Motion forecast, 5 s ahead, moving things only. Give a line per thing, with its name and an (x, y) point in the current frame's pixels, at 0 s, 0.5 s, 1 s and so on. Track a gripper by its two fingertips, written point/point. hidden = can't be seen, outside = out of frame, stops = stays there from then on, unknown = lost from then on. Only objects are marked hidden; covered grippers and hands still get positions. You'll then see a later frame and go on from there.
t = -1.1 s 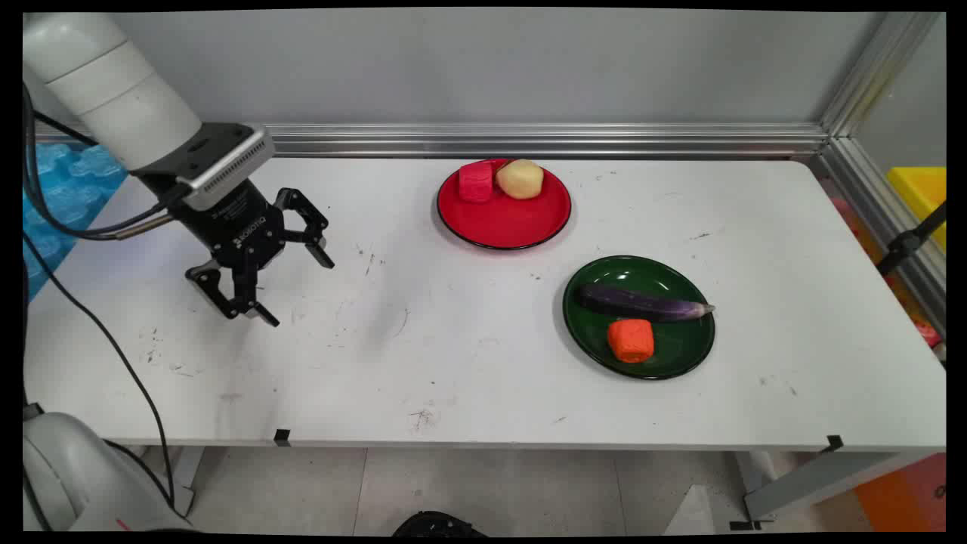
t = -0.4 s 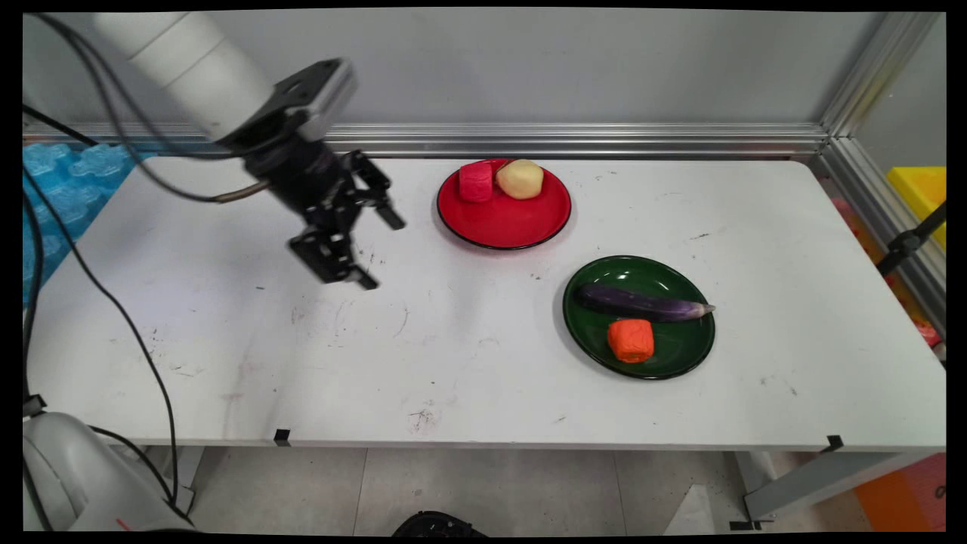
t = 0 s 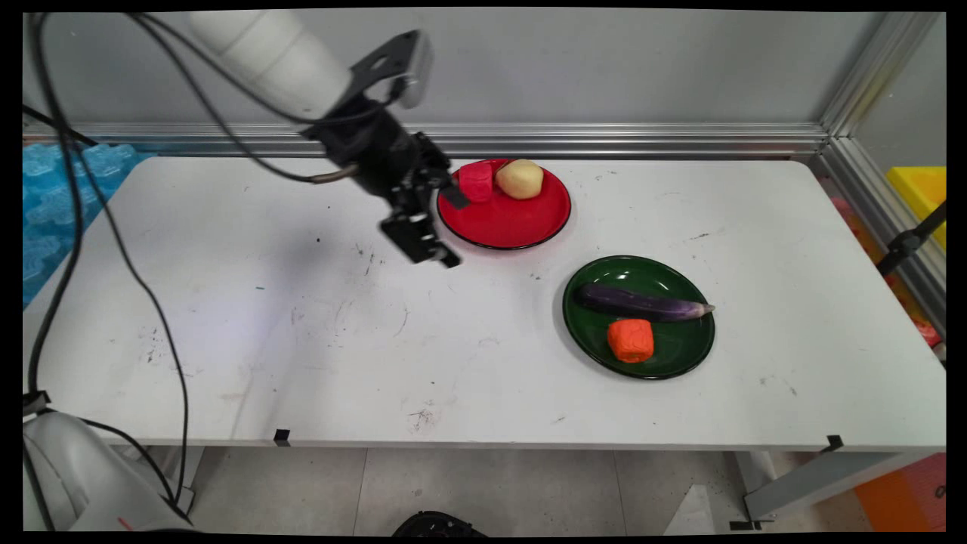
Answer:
purple eggplant: (642, 305) (642, 305) (642, 305) (642, 305) (642, 305) (642, 305) (639, 297) (635, 285) (623, 262) (581, 238) (518, 230)
robot gripper: (456, 263)/(465, 206) (555, 260)/(546, 204) (607, 276)/(592, 222) (648, 296)/(628, 244) (663, 309)/(642, 261) (664, 320)/(644, 277) (662, 314)/(645, 277) (659, 300)/(645, 268) (648, 275)/(636, 247) (608, 250)/(598, 223) (546, 240)/(541, 215)

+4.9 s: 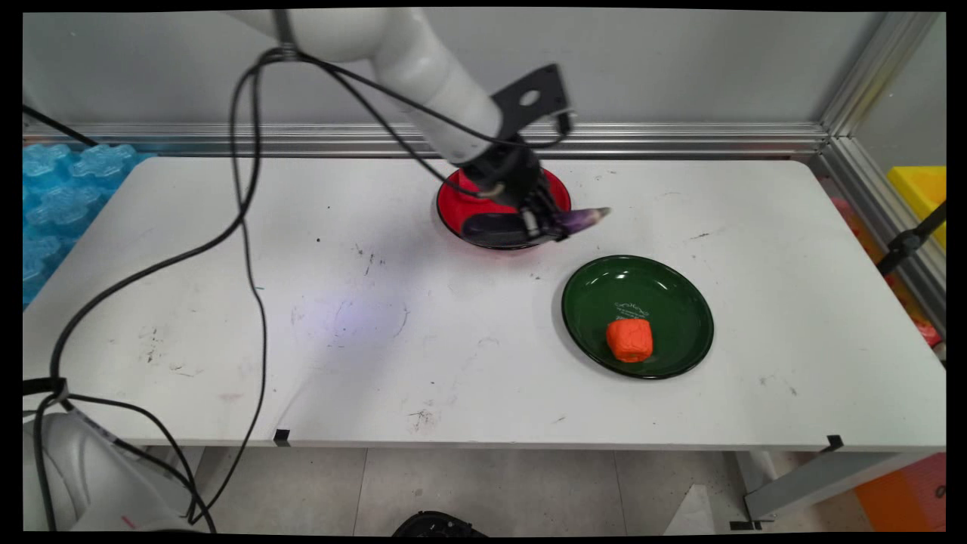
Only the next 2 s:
purple eggplant: (530, 228) (484, 234) (473, 257) (475, 281) (481, 293)
robot gripper: (559, 239)/(553, 213) (511, 245)/(508, 219) (500, 269)/(498, 243) (502, 295)/(502, 266) (506, 308)/(509, 275)

